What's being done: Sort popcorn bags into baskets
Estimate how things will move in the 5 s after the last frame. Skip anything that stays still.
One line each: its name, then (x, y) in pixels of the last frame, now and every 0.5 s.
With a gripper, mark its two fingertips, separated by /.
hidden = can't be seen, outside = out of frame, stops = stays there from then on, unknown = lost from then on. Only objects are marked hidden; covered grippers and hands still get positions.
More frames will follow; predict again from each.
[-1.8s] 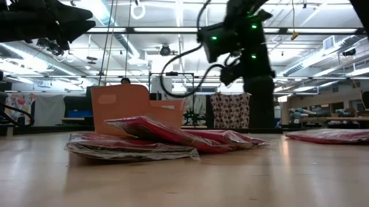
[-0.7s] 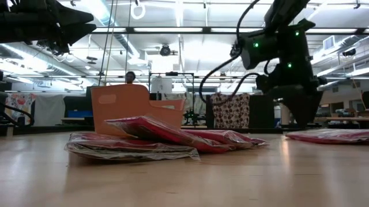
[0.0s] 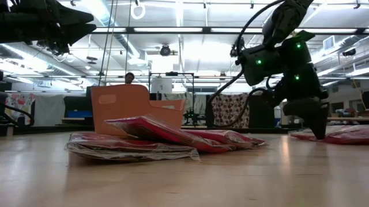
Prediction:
red popcorn bag: (334, 135) (325, 137) (325, 137) (325, 137) (322, 136) (298, 128) (239, 99) (176, 65) (157, 81) (155, 107) hidden
robot's left gripper: (96, 26)/(94, 17) (96, 26)/(94, 17) (96, 25)/(94, 17) (96, 27)/(95, 19) (98, 31)/(94, 23) (93, 23)/(84, 15) (91, 32)/(81, 22) (79, 26)/(61, 20) (83, 9)/outside (83, 12)/outside (83, 11)/outside
robot's right gripper: (321, 141)/(321, 139) (285, 122)/(285, 121) (269, 104)/(270, 103) (288, 126)/(300, 120) (297, 144)/(307, 139) (284, 135)/(285, 135) (219, 84)/(219, 84) (173, 59)/(173, 59) (154, 75)/(154, 75) (150, 100)/(149, 99) (157, 91)/(156, 87)

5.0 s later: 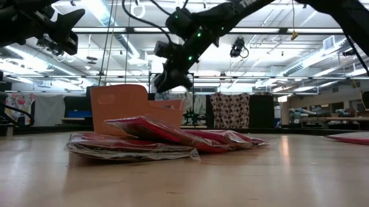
robot's left gripper: (83, 11)/outside (83, 11)/outside (83, 11)/outside (82, 2)/outside outside outside (100, 20)/(98, 13) (122, 58)/(120, 53) (135, 71)/(131, 69) (137, 80)/(130, 80) (132, 101)/(110, 111)
robot's right gripper: (157, 91)/(156, 87) (171, 95)/(170, 93) (165, 106)/(165, 104) (169, 87)/(170, 85) (202, 109)/(203, 108) (224, 100)/(227, 98) (209, 67)/(210, 67) (207, 57)/(209, 58) (208, 60)/(209, 59) (221, 81)/(222, 79) (224, 73)/(226, 73)

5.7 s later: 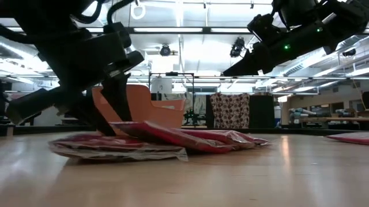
red popcorn bag: (170, 137) (178, 82) (173, 59) (149, 84) (142, 105) stops
red popcorn bag: (214, 139) (217, 138) (219, 138) (219, 138) (219, 138) (219, 138) (219, 138) (219, 138) (220, 130) (202, 101) (165, 87)
robot's left gripper: (132, 125)/(119, 136) (126, 89)/(125, 89) (149, 46)/(149, 45) (133, 69)/(133, 69) (134, 84)/(139, 84) (175, 76)/(176, 75) (189, 103)/(185, 107) (196, 120)/(189, 128) (189, 135)/(185, 140) (194, 83)/(194, 83) (141, 78)/(141, 78)
robot's right gripper: (223, 74)/(224, 73) (223, 74)/(224, 74) (223, 74)/(224, 74) (224, 75)/(225, 74) (224, 75)/(225, 74) (227, 80)/(229, 79) (242, 80)/(243, 80) (255, 73)/(256, 73) (253, 72)/(254, 72) stops

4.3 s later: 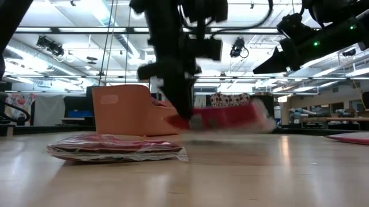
red popcorn bag: (220, 117) (175, 78) (151, 101) (146, 104) stops
red popcorn bag: (115, 148) (115, 148) (115, 148) (115, 148) (115, 148) (115, 148) (115, 148) (115, 148) (117, 144) (186, 73) (156, 86)
robot's left gripper: (189, 118)/(189, 118) (162, 73)/(162, 73) (130, 100)/(130, 100) (137, 107)/(138, 107) (136, 93)/(140, 93) (160, 76)/(155, 73) (130, 84)/(107, 88) (103, 120)/(71, 131) (98, 139)/(80, 147) (163, 78)/(163, 78) (142, 79)/(142, 79)

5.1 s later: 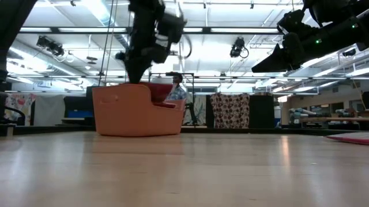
red popcorn bag: (144, 93) (135, 98) (135, 101) stops
red popcorn bag: (363, 138) (363, 138) (363, 138) (363, 138) (363, 138) (363, 138) (363, 138) (362, 138) (338, 134) (324, 137) (322, 138)
robot's left gripper: (134, 86)/(134, 86) (132, 87)/(136, 87) (160, 71)/(159, 70) (167, 68)/(166, 69) (156, 68)/(155, 69) (147, 57)/(145, 57) (132, 61)/(130, 60) (131, 61)/(130, 60) (132, 60)/(130, 58) (134, 55)/(133, 54) (134, 56)/(133, 54)
robot's right gripper: (251, 70)/(252, 71) (251, 70)/(252, 70) (252, 72)/(253, 73) (260, 79)/(261, 80) (310, 121)/(311, 121) (368, 129)/outside outside outside (344, 137)/(344, 137) (283, 93)/(283, 93) (296, 124)/(301, 120)

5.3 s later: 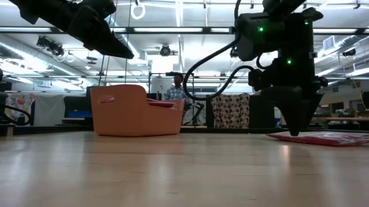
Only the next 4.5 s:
red popcorn bag: (322, 138) (322, 138) (313, 136) (282, 123) (244, 109) (204, 95) (165, 82) (149, 92) (146, 99) (144, 99)
robot's left gripper: (134, 56)/(133, 54) (134, 56)/(133, 54) (133, 58)/(132, 56) (132, 57)/(131, 56) (114, 24)/(110, 18) (101, 21)/(94, 13) (87, 2)/outside (89, 2)/outside (89, 3)/outside (88, 14)/(80, 5)
robot's right gripper: (296, 135)/(305, 129) (294, 144)/(303, 138) (307, 143)/(307, 142) (286, 118)/(286, 118) (238, 84)/(238, 84) (192, 59)/(192, 59) (164, 60)/(164, 60) (147, 76)/(147, 76) (157, 91)/(157, 89) (178, 81)/(179, 78)

